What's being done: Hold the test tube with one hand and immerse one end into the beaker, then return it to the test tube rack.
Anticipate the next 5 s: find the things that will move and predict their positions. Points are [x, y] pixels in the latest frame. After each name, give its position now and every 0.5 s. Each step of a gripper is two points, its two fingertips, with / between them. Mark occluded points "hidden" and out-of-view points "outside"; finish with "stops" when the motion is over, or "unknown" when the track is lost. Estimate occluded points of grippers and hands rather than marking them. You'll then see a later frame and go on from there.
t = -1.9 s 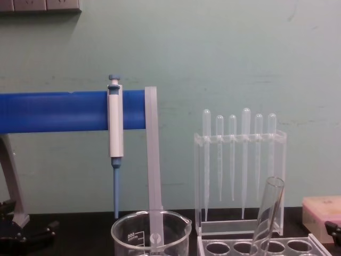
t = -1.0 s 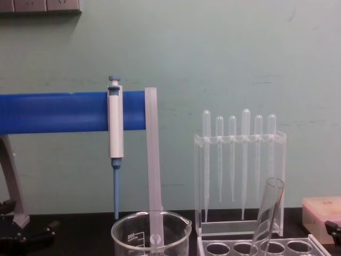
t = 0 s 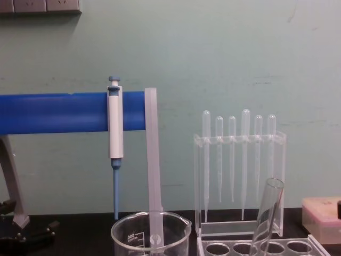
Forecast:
glass test tube with liquid: [262, 235] [262, 235] [262, 235] [262, 235] [262, 235] [262, 235] [262, 235] [265, 233] [265, 232] [266, 228] [266, 216]
robot's right gripper: outside [304, 245]/[323, 213] [278, 249]/[292, 214] [256, 245]/[270, 210] [252, 244]/[264, 208] [250, 243]/[262, 208] [250, 238]/[260, 211] [255, 229]/[259, 219] [256, 229]/[259, 220] [258, 224]/[261, 215] [258, 208]/[261, 200]

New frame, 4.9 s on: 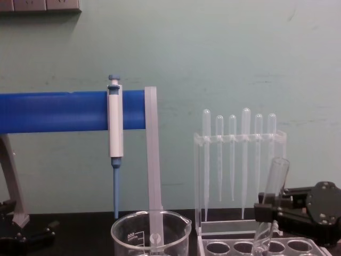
glass test tube with liquid: [267, 219] [263, 202] [259, 178] [253, 155] [244, 137] [231, 123] [209, 118] [171, 121] [158, 138] [152, 158] [151, 176]
robot's right gripper: [259, 213]/[262, 204] [255, 190]/[258, 182] [251, 162]/[254, 154] [246, 138]/[249, 132] [235, 121]/[239, 117] [226, 106]/[229, 101] [204, 93]/[208, 89] [164, 99]/[168, 95] [138, 115]/[142, 110] [141, 139]/[145, 133] [139, 167]/[142, 159]

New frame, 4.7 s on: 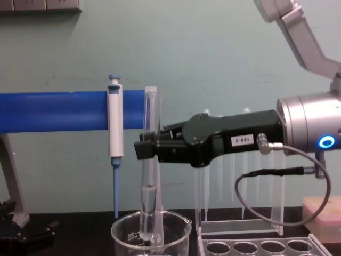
glass test tube with liquid: [150, 166] [151, 182] [153, 198] [153, 210] [153, 215] [153, 218] stops
robot's right gripper: [141, 150]/[144, 143] [140, 176]/[143, 168] [143, 193]/[147, 183] [143, 201]/[147, 191] [143, 205]/[148, 196] [144, 210]/[148, 200] [144, 213]/[149, 203] [143, 212]/[147, 203] [144, 210]/[148, 202] stops

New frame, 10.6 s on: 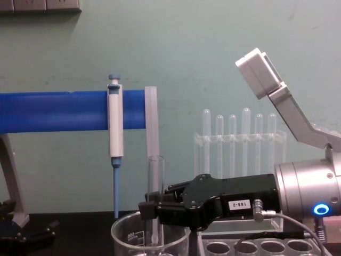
glass test tube with liquid: [154, 218] [154, 218] [153, 217] [148, 212] [147, 195] [151, 173] [154, 156] [151, 147] [156, 139] [172, 131] [195, 132]
robot's right gripper: [144, 210]/[149, 202] [144, 210]/[149, 202] [144, 210]/[149, 202] [137, 203]/[142, 195] [136, 182]/[141, 175] [139, 157]/[144, 151] [144, 134]/[149, 129] [141, 128]/[146, 124] [138, 118]/[143, 114] [150, 108]/[155, 104] [189, 114]/[194, 109]

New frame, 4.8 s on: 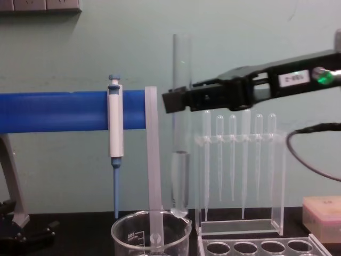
glass test tube with liquid: [181, 126] [216, 142] [251, 159] [270, 170] [264, 175] [258, 182] [257, 192] [259, 202] [258, 211] [259, 219] [261, 222]
robot's right gripper: [168, 104]/[173, 100] [222, 125]/[226, 119] [255, 143]/[260, 136] [264, 152]/[269, 145] [255, 156]/[259, 150] [249, 164]/[253, 157] [248, 174]/[252, 167] [249, 187]/[254, 180] [248, 201]/[253, 194] [249, 212]/[253, 204] [251, 214]/[256, 206]

